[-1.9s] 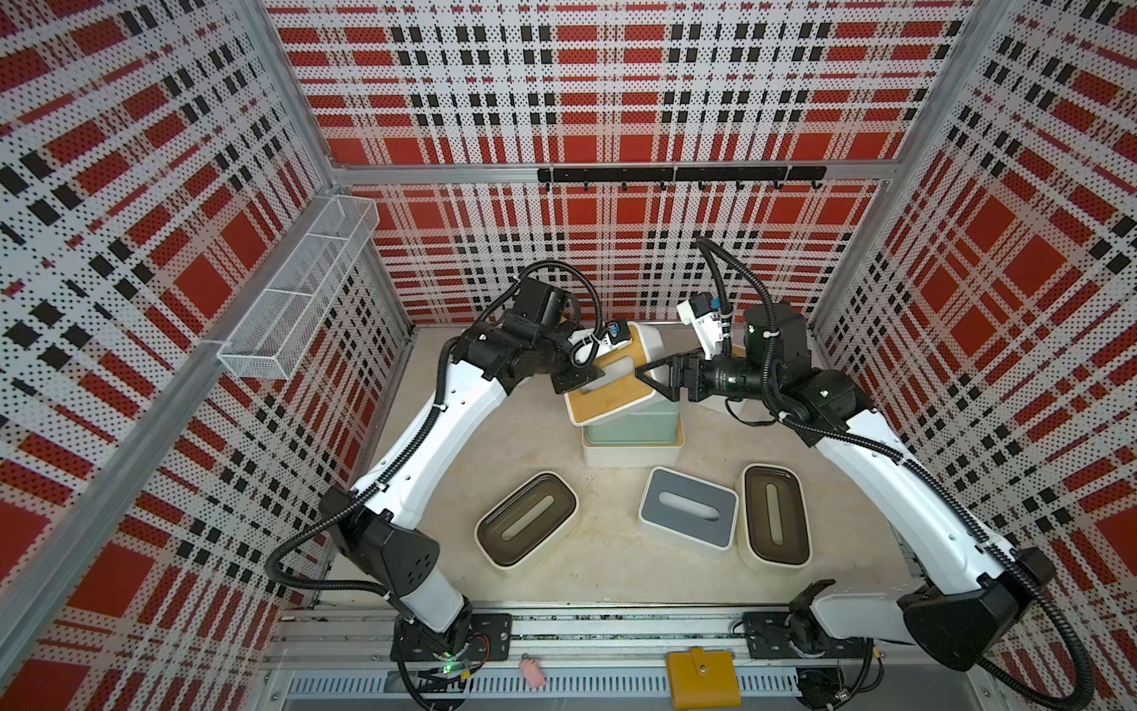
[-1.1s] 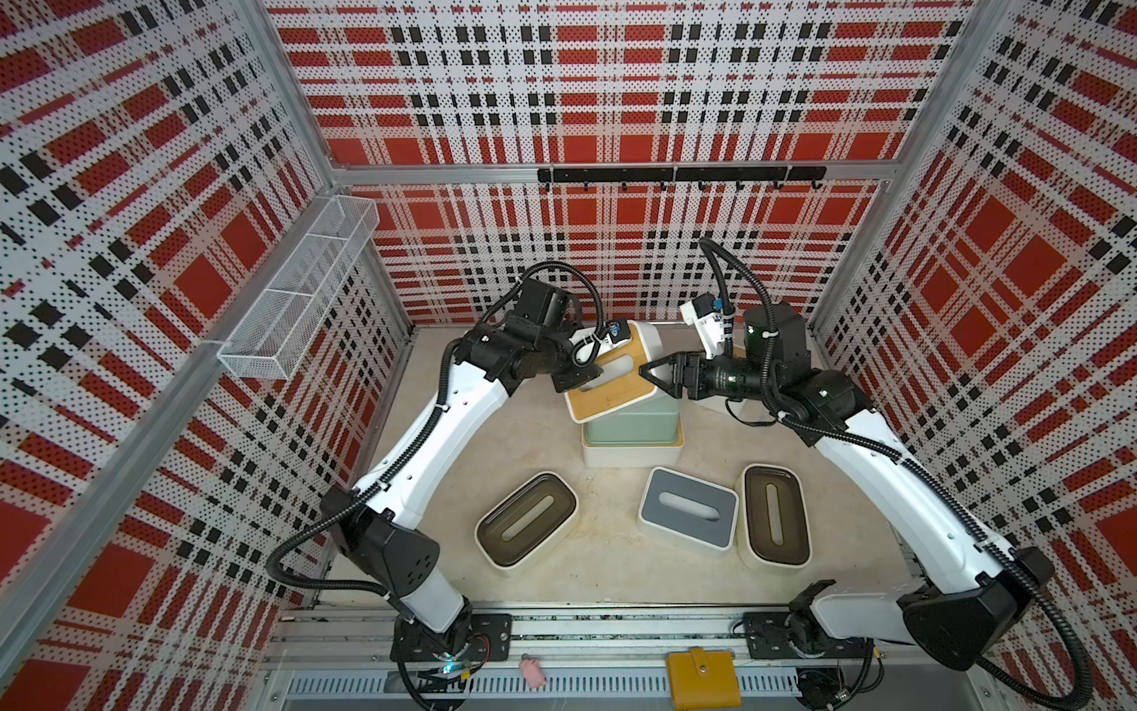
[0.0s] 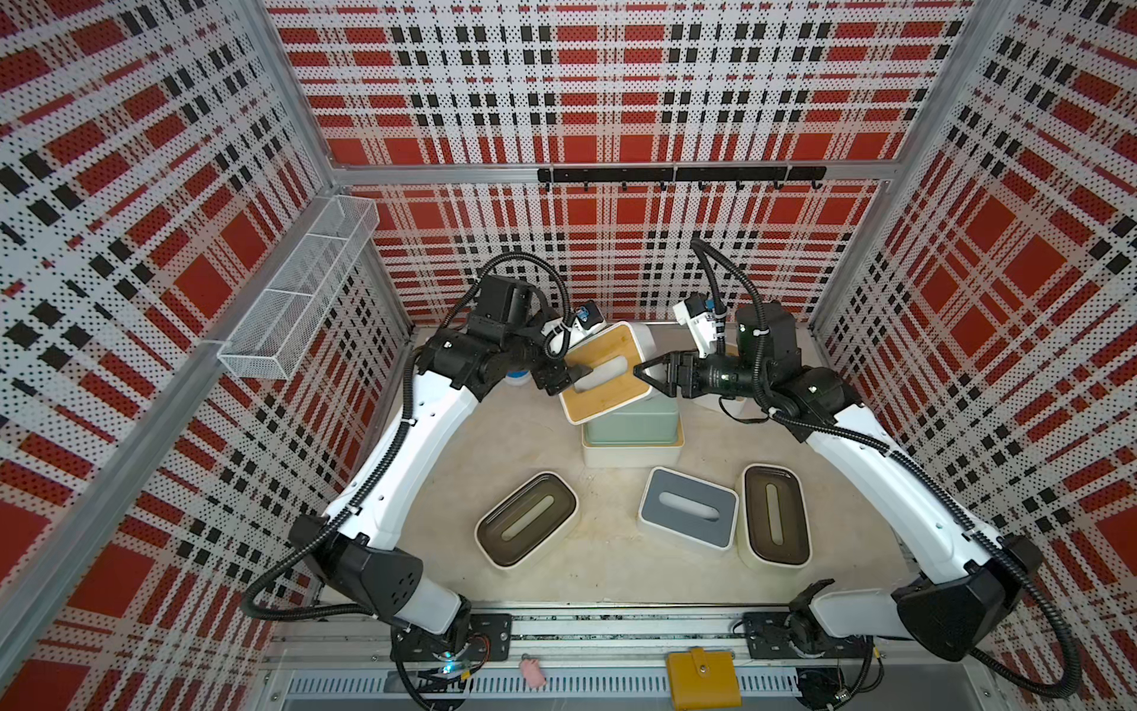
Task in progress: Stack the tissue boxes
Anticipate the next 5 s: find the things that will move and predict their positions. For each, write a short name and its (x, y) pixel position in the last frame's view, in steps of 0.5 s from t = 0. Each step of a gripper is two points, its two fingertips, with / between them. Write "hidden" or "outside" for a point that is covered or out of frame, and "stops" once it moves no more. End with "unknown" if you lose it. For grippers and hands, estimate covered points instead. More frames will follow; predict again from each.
white tissue box with wooden lid: (606, 371) (607, 366) (634, 353) (645, 355) (637, 364) (633, 370) (633, 371) (633, 371) (634, 374) stops
robot's left gripper: (570, 331)/(590, 371) (519, 311)/(562, 346) (481, 362)/(524, 374) (486, 403)/(524, 409) (489, 400)/(526, 408) (494, 403)/(530, 411) stops
robot's right gripper: (635, 371)/(651, 369) (635, 368)/(654, 368) (672, 329)/(684, 340) (675, 347)/(682, 363) (668, 356)/(673, 372) (667, 362)/(671, 380) (667, 365)/(671, 382) (669, 367)/(673, 384) (671, 369)/(674, 386) (672, 374)/(676, 395) (671, 375)/(679, 398)

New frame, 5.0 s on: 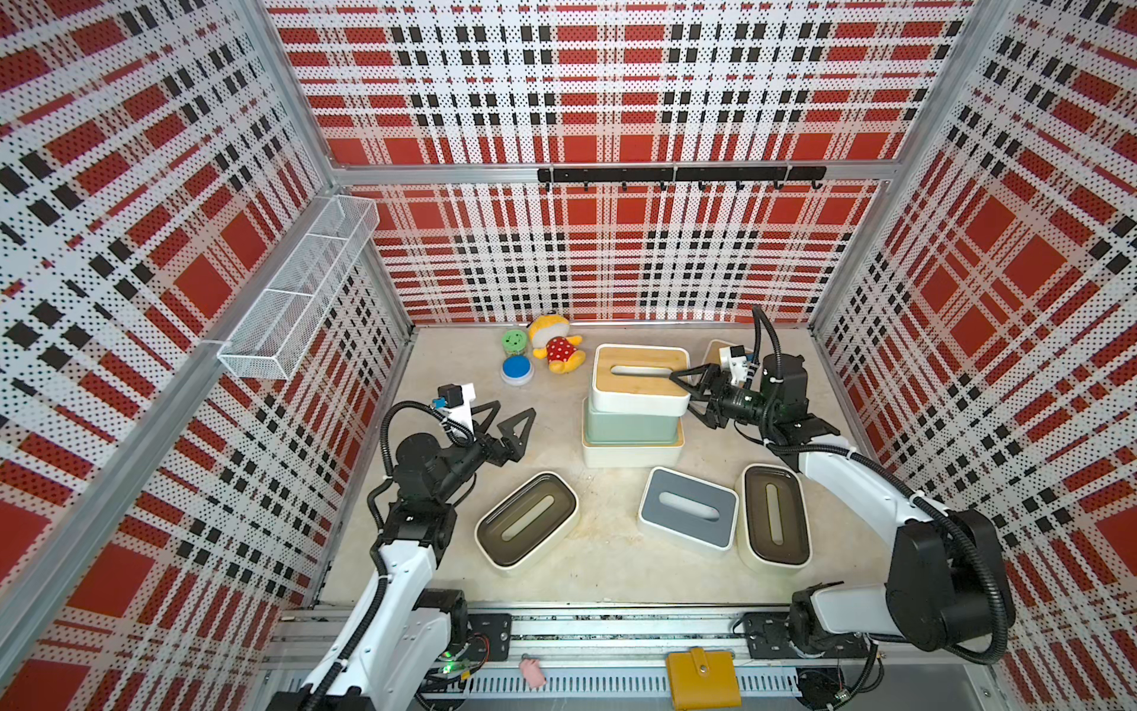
robot's left gripper: (499, 404)/(532, 411) (498, 403)/(531, 409) (503, 387)/(526, 371) (532, 388)/(545, 362) (558, 379)/(572, 359) (577, 359)/(609, 346) (585, 371)/(623, 363) (593, 377)/(631, 371) stops
robot's right gripper: (671, 376)/(679, 399) (672, 377)/(684, 403) (696, 353)/(712, 376) (695, 353)/(712, 376) (692, 354)/(708, 376) (679, 361)/(696, 382) (672, 359)/(689, 379) (667, 356)/(683, 377) stops

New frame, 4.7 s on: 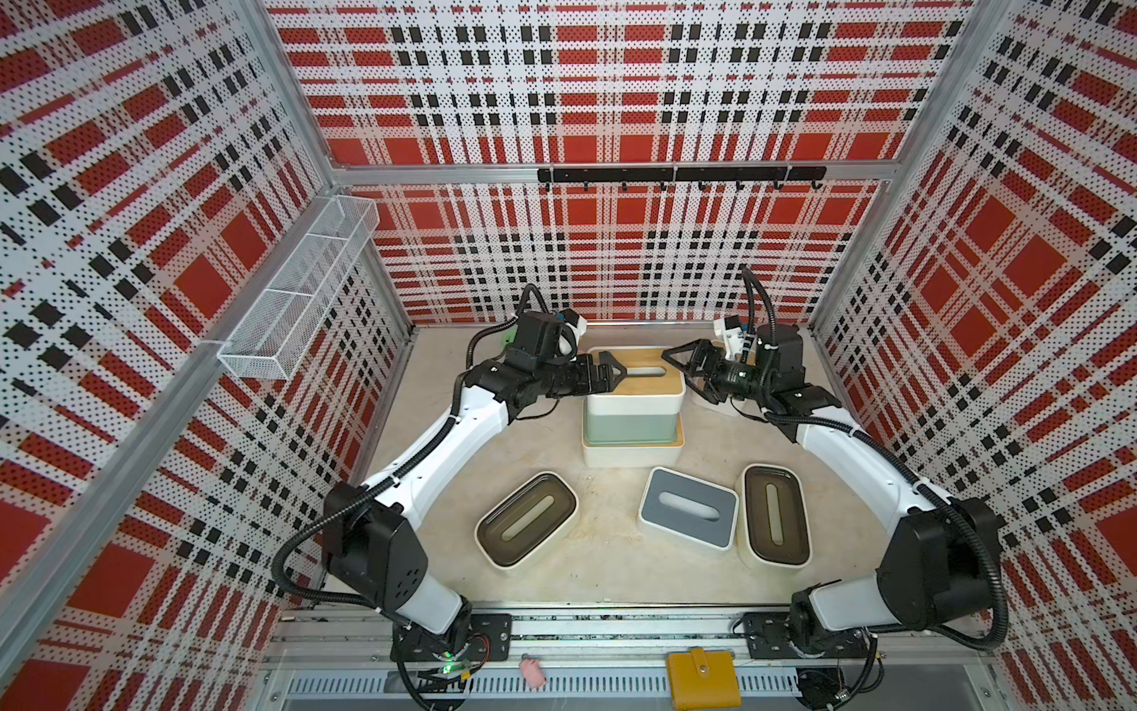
white tissue box with wooden lid: (723, 377) (723, 377) (723, 377) (723, 377) (723, 377) (723, 377) (723, 377) (723, 377) (724, 376) (731, 365) (743, 348)
robot's left gripper: (589, 379)/(627, 374) (588, 381)/(627, 375) (584, 379)/(623, 373) (537, 370)/(578, 367) (504, 408)/(544, 412) (498, 411)/(537, 415) (502, 407)/(539, 412) stops
robot's right gripper: (662, 355)/(679, 376) (661, 355)/(678, 376) (666, 356)/(684, 377) (728, 341)/(758, 366) (734, 373)/(770, 396) (730, 368)/(764, 388) (731, 380)/(757, 395) (730, 381)/(751, 393) (731, 381)/(749, 391) (735, 380)/(754, 389) (751, 355)/(771, 365)

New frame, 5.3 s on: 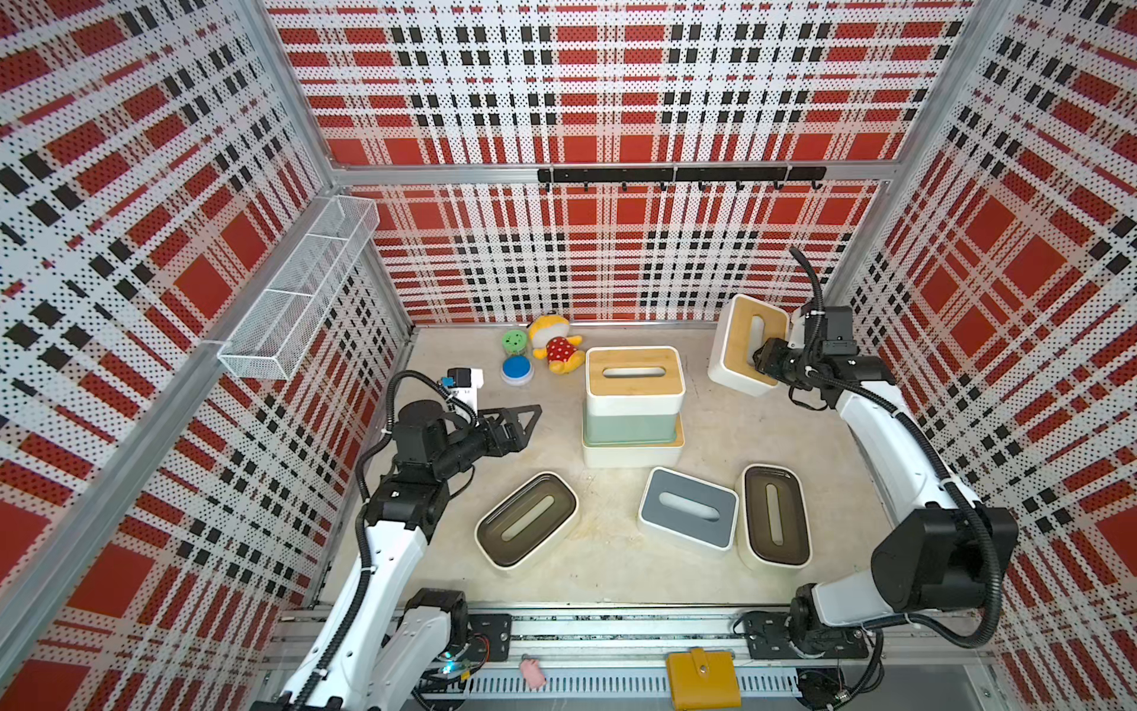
white tissue box with wooden lid: (748, 345) (727, 324) (677, 340) (659, 359) (656, 367) (651, 369) (649, 367) (647, 363) (645, 359) (639, 347) (626, 343)
robot's left gripper: (505, 410)/(539, 408) (499, 371)/(526, 358) (554, 340)/(579, 328) (585, 350)/(612, 336) (602, 348)/(628, 332) (603, 347)/(626, 333) (604, 347)/(623, 334) (604, 349)/(620, 336) (598, 339)/(611, 323) (592, 332)/(604, 314) (578, 333)/(589, 311)
robot's right gripper: (754, 354)/(775, 363) (736, 336)/(758, 338) (695, 349)/(715, 342) (675, 367)/(693, 356) (671, 374)/(688, 362) (668, 377)/(685, 364) (665, 378)/(682, 364) (666, 378)/(682, 364) (663, 364)/(681, 349) (655, 340)/(686, 318) (693, 301)/(734, 293)

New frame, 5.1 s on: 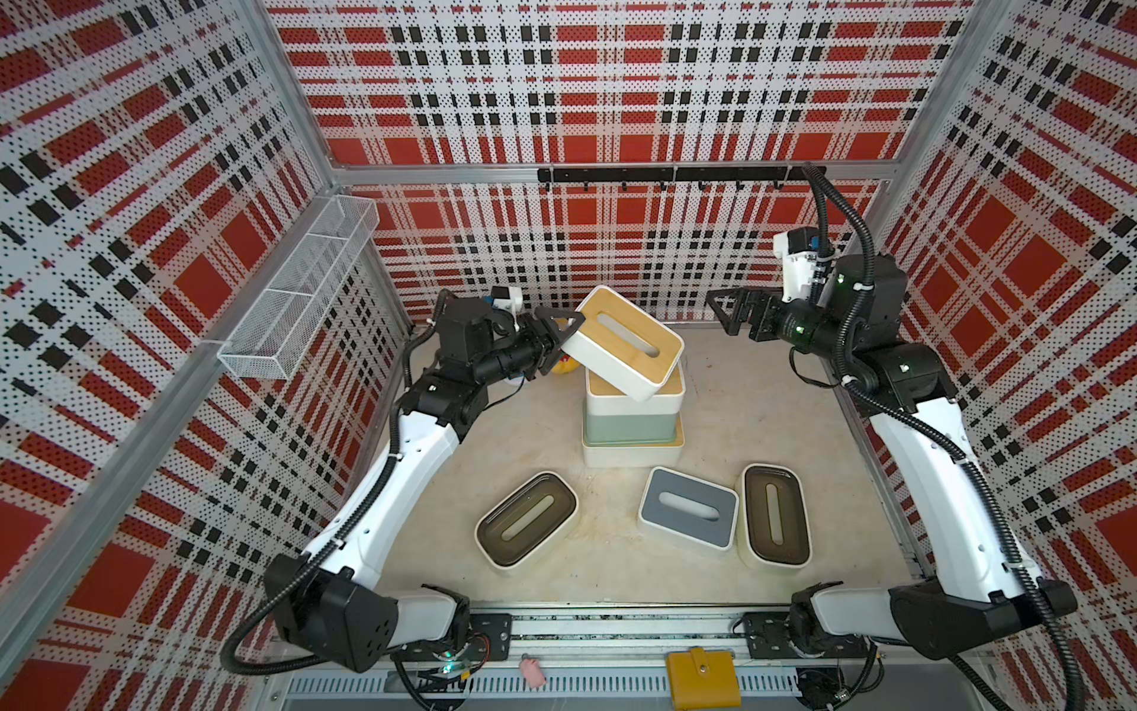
white tissue box with wooden lid: (624, 343) (630, 348) (639, 341) (640, 342) (644, 350) (643, 353) (643, 355) (642, 357) (637, 360) stops
robot's left gripper: (572, 339)/(582, 317) (574, 354)/(583, 331) (589, 352)/(597, 328) (592, 361)/(601, 337) (596, 367)/(605, 344) (598, 372)/(605, 349) (598, 374)/(605, 350) (596, 377)/(603, 350) (591, 382)/(600, 349) (587, 384)/(599, 351) (582, 384)/(596, 349)
robot's right gripper: (706, 296)/(746, 295) (711, 310)/(749, 317) (710, 322)/(747, 331) (711, 332)/(746, 342) (705, 342)/(736, 353) (701, 345)/(730, 356) (699, 345)/(726, 355) (695, 346)/(720, 357) stops

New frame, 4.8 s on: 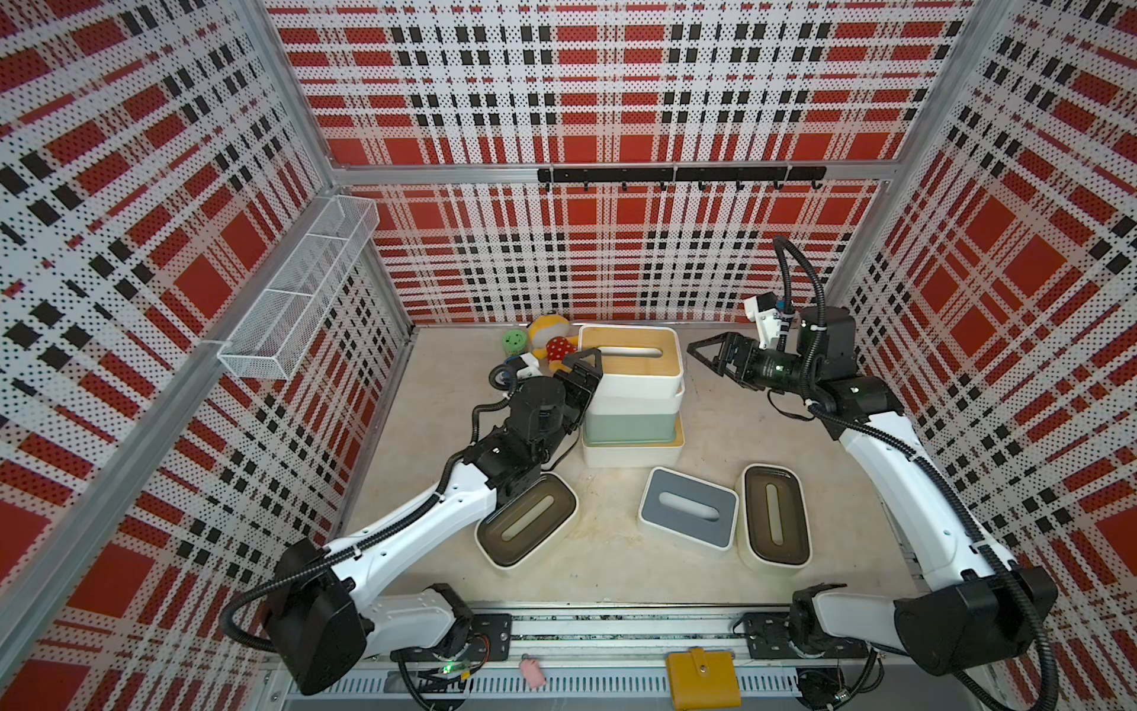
robot's left gripper: (582, 383)/(596, 350) (580, 386)/(595, 351) (577, 388)/(595, 351) (574, 386)/(594, 349) (559, 387)/(583, 351) (545, 355)/(578, 326) (561, 358)/(599, 339) (578, 358)/(616, 342) (582, 352)/(620, 336) stops
robot's right gripper: (689, 348)/(712, 361) (688, 347)/(711, 359) (686, 348)/(709, 361) (686, 348)/(709, 361) (681, 350)/(703, 362) (666, 352)/(688, 360) (661, 352)/(683, 362) stops

